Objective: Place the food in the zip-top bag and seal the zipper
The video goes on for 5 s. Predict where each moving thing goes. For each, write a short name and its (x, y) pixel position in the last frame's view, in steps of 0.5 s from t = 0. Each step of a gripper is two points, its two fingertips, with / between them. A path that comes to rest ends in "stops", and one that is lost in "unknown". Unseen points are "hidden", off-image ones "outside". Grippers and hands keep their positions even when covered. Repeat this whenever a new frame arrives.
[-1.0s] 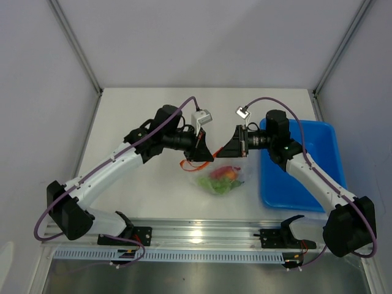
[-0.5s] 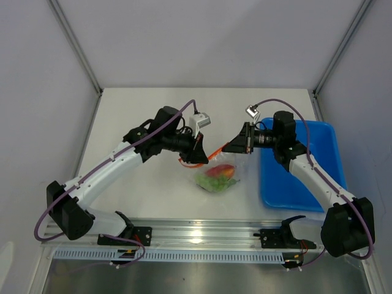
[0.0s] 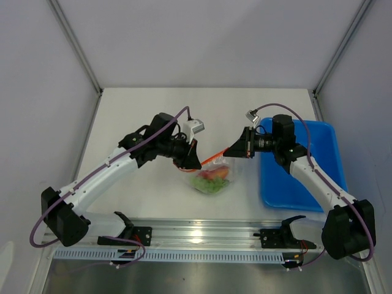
clear zip-top bag of food with orange zipper: (209, 174) (209, 175) (206, 175) (204, 176) (203, 175) (200, 176) (199, 177) (198, 178) (199, 177) (202, 173) (204, 172)
robot's left gripper: (200, 167)/(200, 167) (199, 168)/(199, 168) (193, 173)/(194, 173) (195, 172)/(195, 172) (195, 173)/(195, 173) (196, 170)/(197, 170) (198, 169)/(198, 169) (198, 170)/(199, 170) (198, 170)/(199, 170) (198, 163)/(198, 163) (192, 161)/(192, 161)
robot's right gripper: (224, 153)/(224, 153) (227, 154)/(227, 154) (232, 149)/(232, 149) (214, 153)/(215, 153) (215, 144)/(218, 143) (211, 151)/(212, 149) (207, 158)/(207, 157) (208, 163)/(209, 161) (209, 162)/(209, 162) (219, 156)/(219, 156) (223, 152)/(223, 152)

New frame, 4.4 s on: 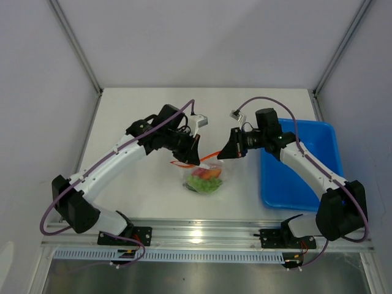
clear zip-top bag of food with orange zipper: (202, 173) (204, 172) (206, 170) (208, 168) (209, 165) (205, 163) (198, 154) (193, 143) stops
robot's left gripper: (198, 163)/(198, 163) (193, 161)/(193, 161) (189, 163)/(189, 163) (185, 165)/(185, 165) (180, 166)/(187, 169) (161, 155)/(183, 161) (153, 140)/(176, 144) (159, 149)/(181, 153) (162, 153)/(183, 157) (162, 162)/(181, 164) unknown
robot's right gripper: (218, 157)/(218, 157) (223, 152)/(223, 152) (226, 151)/(226, 151) (230, 149)/(230, 149) (228, 147)/(228, 147) (215, 145)/(215, 145) (200, 126)/(200, 126) (204, 126)/(204, 126) (201, 124)/(209, 126) (202, 119)/(219, 119) unknown

